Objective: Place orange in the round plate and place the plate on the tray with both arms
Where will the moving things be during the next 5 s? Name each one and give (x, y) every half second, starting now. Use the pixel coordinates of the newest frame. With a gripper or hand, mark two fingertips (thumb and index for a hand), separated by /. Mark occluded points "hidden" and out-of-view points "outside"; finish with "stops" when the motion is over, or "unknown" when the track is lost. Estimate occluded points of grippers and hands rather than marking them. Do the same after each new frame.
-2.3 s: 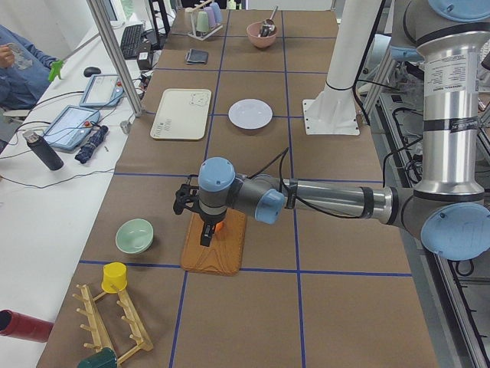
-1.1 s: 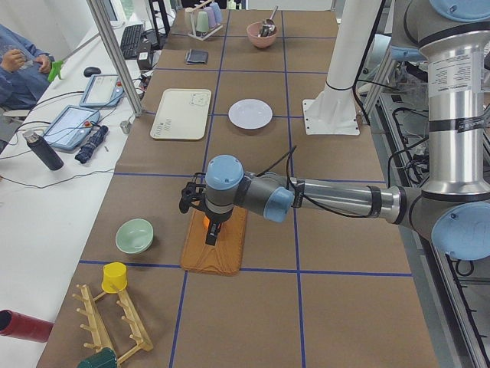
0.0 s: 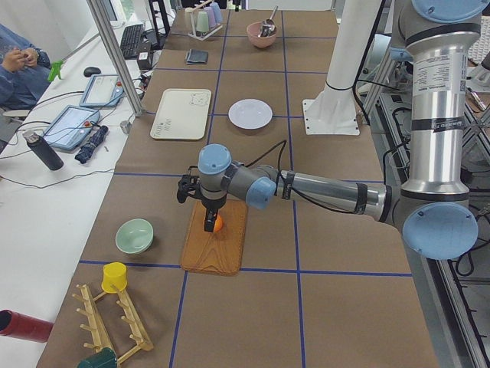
orange: (214, 223) (214, 223) (214, 223) (214, 223) (214, 223) (214, 223) (214, 220) (213, 213) (215, 196) (222, 160) (228, 125)
robot's left gripper: (211, 230)/(216, 206) (207, 225)/(212, 204) (210, 229)/(214, 209) (210, 227)/(214, 208) (209, 229)/(213, 210) (209, 231)/(213, 212) (209, 230)/(213, 212) (209, 229)/(212, 214) (207, 205)/(210, 191) (210, 158)/(210, 146) (227, 123)/(226, 113)

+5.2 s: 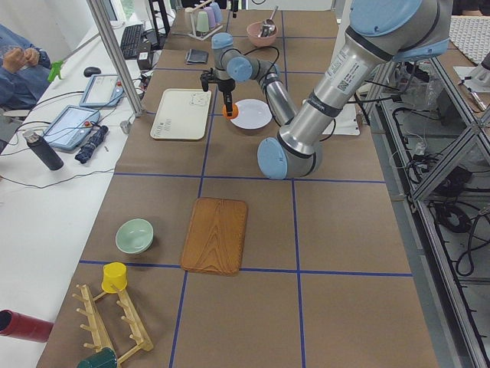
orange: (230, 111) (238, 110) (244, 109) (248, 110) (251, 112) stops
human hand on the left: (20, 51)/(26, 57) (23, 53)/(29, 60) (25, 56)/(32, 64) (26, 56)/(32, 63) (26, 56)/(33, 63) (26, 56)/(33, 63) (23, 54)/(30, 61) (22, 53)/(29, 59) (25, 55)/(31, 61) (26, 57)/(32, 63) (27, 58)/(34, 64)
robot's left gripper: (230, 115)/(229, 106) (238, 113)/(237, 105) (244, 113)/(242, 105) (249, 115)/(247, 106) (252, 116)/(250, 108) (251, 113)/(248, 102) (240, 117)/(239, 103) (229, 130)/(229, 115) (219, 136)/(219, 121) (216, 139)/(216, 124) (216, 139)/(216, 124)
robot's right gripper: (234, 18)/(232, 12) (234, 20)/(232, 13) (235, 21)/(233, 14) (235, 21)/(233, 15) (235, 21)/(233, 15) (233, 23)/(231, 16) (228, 38)/(227, 31) (234, 64)/(234, 59) (244, 82)/(246, 80) (245, 87)/(248, 88) (244, 91)/(247, 94)

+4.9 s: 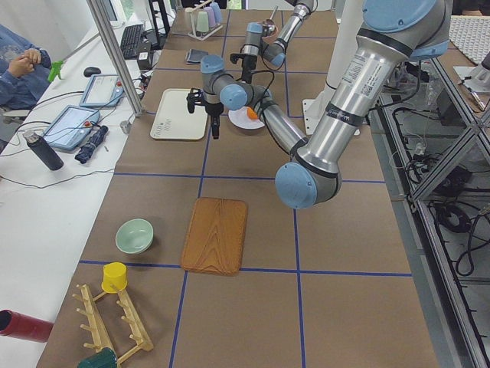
robot's right gripper: (244, 91)/(247, 93) (245, 93)/(247, 96) (248, 96)/(250, 99) (249, 98)/(251, 101) (250, 101)/(251, 102) (251, 102)/(251, 103) (252, 103)/(252, 103) (253, 103)/(254, 104) (253, 104)/(255, 105) stops

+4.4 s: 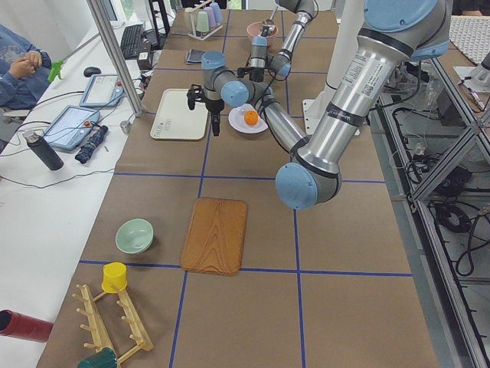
orange: (251, 117) (251, 117) (251, 117) (248, 114) (237, 104) (222, 99) (200, 101) (178, 103) (176, 105) (177, 107) (178, 109)
white round plate: (250, 118) (249, 118) (249, 118) (246, 115) (237, 104) (224, 97) (203, 98) (182, 100) (182, 102) (183, 105) (185, 108)
robot's right gripper: (254, 105)/(255, 107) (255, 107)/(256, 107) (255, 105)/(256, 105) (254, 98)/(254, 98) (250, 90)/(250, 91) (232, 81)/(232, 81) (208, 84)/(209, 85) (197, 90)/(197, 90) (198, 97)/(199, 98) (199, 99)/(200, 100) (199, 91)/(206, 98)

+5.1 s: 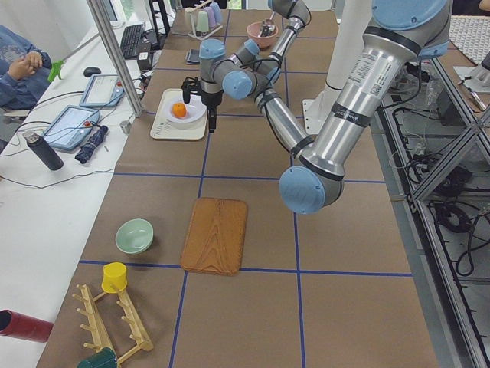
robot's left gripper: (211, 133)/(211, 117) (211, 134)/(211, 118) (209, 135)/(210, 120) (203, 142)/(206, 126) (193, 158)/(201, 142) (184, 176)/(195, 160) (176, 201)/(190, 183) (177, 213)/(190, 193) (183, 221)/(194, 199) (188, 227)/(198, 204) (189, 226)/(197, 203)
robot's right gripper: (200, 89)/(208, 97) (217, 81)/(226, 91) (229, 75)/(233, 79) (218, 57)/(220, 56) (216, 39)/(214, 35) (220, 25)/(216, 19) (224, 17)/(219, 10) (229, 15)/(224, 8) (231, 13)/(227, 6) stops

